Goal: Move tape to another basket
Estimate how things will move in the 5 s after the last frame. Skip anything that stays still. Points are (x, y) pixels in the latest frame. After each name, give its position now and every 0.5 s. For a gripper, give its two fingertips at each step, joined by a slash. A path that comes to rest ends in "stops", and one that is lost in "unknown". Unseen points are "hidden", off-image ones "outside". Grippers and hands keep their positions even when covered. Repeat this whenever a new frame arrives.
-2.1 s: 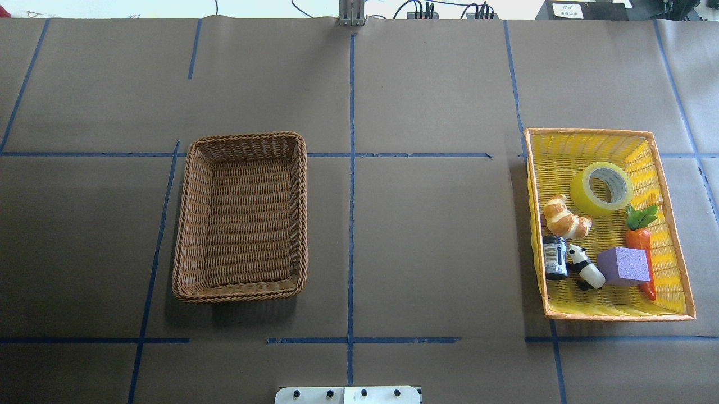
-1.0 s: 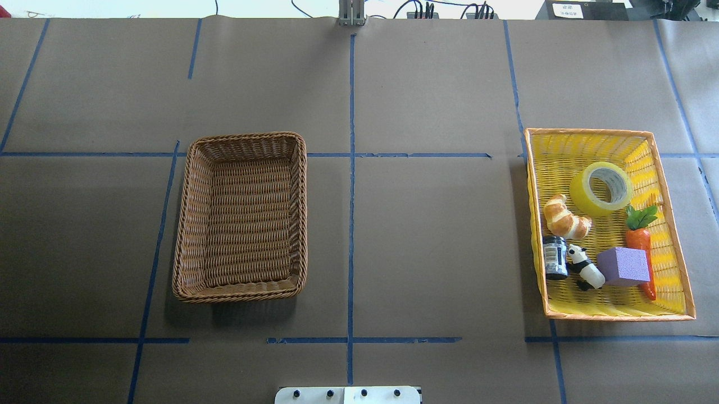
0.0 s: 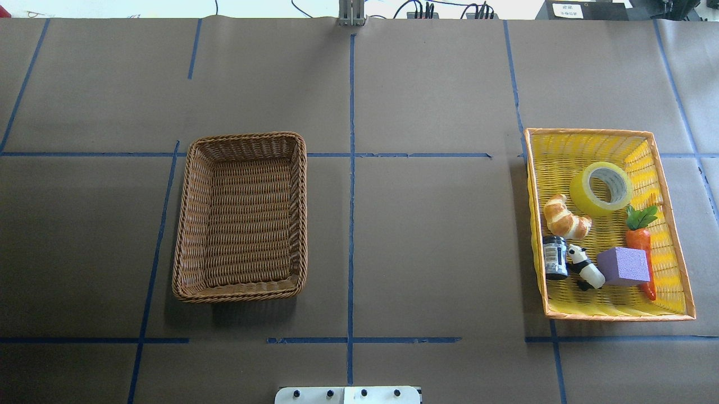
yellow tape roll: (601, 189) (601, 189) (601, 189) (601, 189) (601, 189) (601, 189) (601, 189) (601, 189) (604, 186) (598, 171) (584, 145)
robot's right gripper: outside outside (663, 142)/(704, 142) (624, 159)/(666, 158) (608, 170)/(646, 169) (603, 179)/(640, 177) (601, 190)/(639, 188) (603, 193)/(637, 191) (613, 192)/(621, 191) (620, 173)/(628, 173) (601, 148)/(609, 148)

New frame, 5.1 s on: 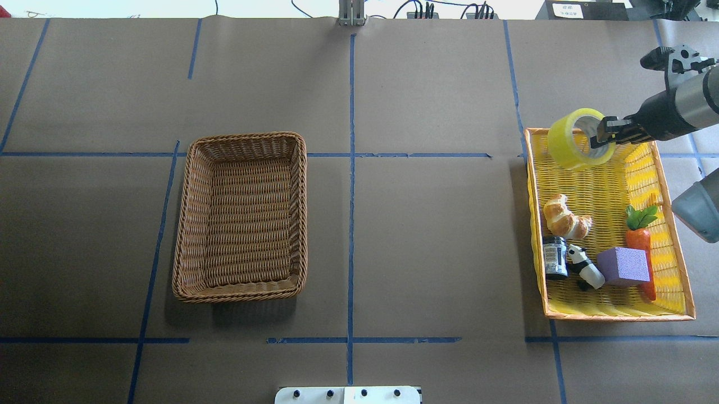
yellow tape roll: (581, 139) (509, 137) (448, 151) (399, 184) (367, 234) (350, 248) (331, 262) (312, 285) (302, 288) (294, 290) (293, 292)
robot's left gripper: outside outside/(3, 130) (99, 159)/(130, 142) (138, 169)/(152, 131) (179, 197)/(176, 147) (253, 249)/(238, 190) (288, 270)/(275, 208) (294, 269)/(280, 208) (304, 280)/(292, 219) (309, 284)/(297, 227) (312, 270)/(308, 250)
robot's right gripper: (588, 144)/(595, 145) (515, 144)/(523, 147) (455, 160)/(461, 165) (401, 197)/(406, 204) (365, 253)/(368, 259) (351, 261)/(354, 267) (335, 271)/(338, 277) (316, 298)/(320, 304) (310, 303)/(314, 309) (298, 301)/(302, 307) (295, 297)/(308, 315)

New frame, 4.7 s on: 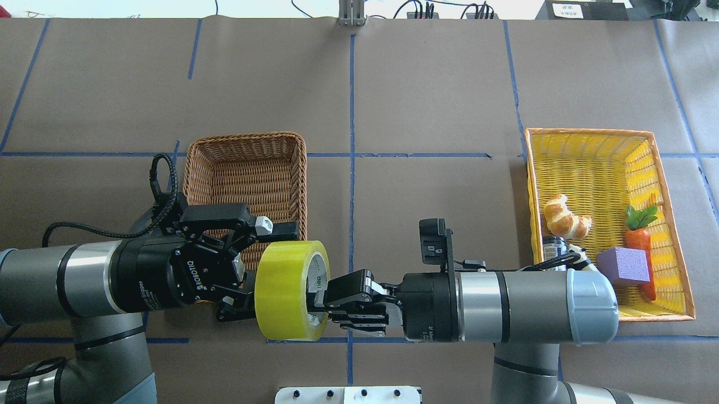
yellow tape roll: (292, 291) (293, 292) (266, 285) (229, 261) (232, 239) (231, 225) (232, 213) (233, 207) (241, 215) stops
robot's left gripper: (310, 282)/(300, 231) (310, 262)/(310, 261) (292, 262)/(291, 262) (248, 237)/(248, 237) (251, 220)/(251, 220) (260, 210)/(260, 210) (260, 200)/(260, 200) (260, 202)/(260, 202) (259, 212)/(260, 212) (239, 207)/(270, 206) (189, 195)/(235, 197)
robot's right gripper: (297, 302)/(301, 308) (296, 294)/(313, 318) (300, 289)/(319, 318) (316, 249)/(340, 274) (362, 201)/(395, 216) (435, 164)/(474, 167) (496, 143)/(539, 136) (561, 125)/(606, 114) (602, 125)/(647, 115) (653, 141)/(695, 131) outside

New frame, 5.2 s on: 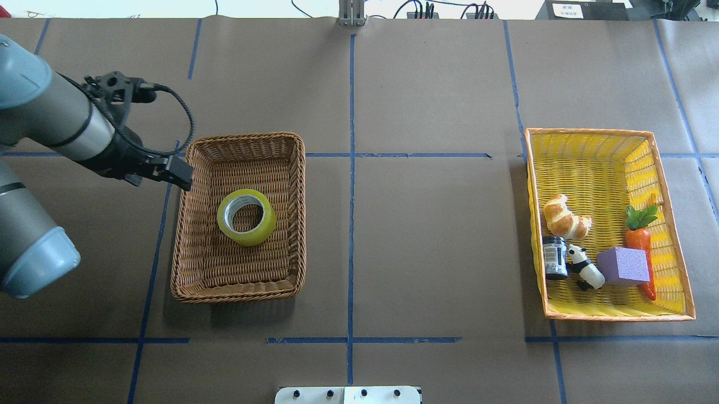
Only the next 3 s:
robot's left gripper: (143, 181)/(189, 186) (18, 159)/(63, 169) outside outside outside stops

